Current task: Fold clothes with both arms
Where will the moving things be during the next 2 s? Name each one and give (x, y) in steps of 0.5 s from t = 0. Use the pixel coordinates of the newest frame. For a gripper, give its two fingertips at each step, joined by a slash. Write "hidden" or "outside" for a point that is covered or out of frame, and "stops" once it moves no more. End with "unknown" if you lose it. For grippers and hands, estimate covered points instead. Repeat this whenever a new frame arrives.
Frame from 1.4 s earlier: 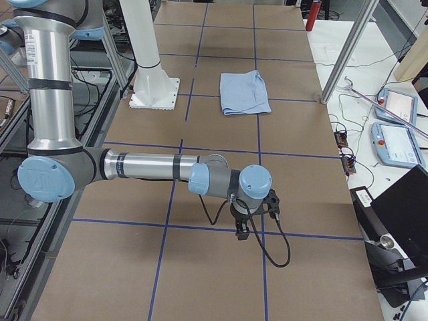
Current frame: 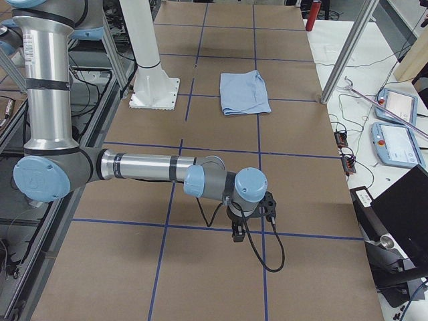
robot's right gripper: (232, 210)/(235, 235) (239, 198)/(238, 222) stops

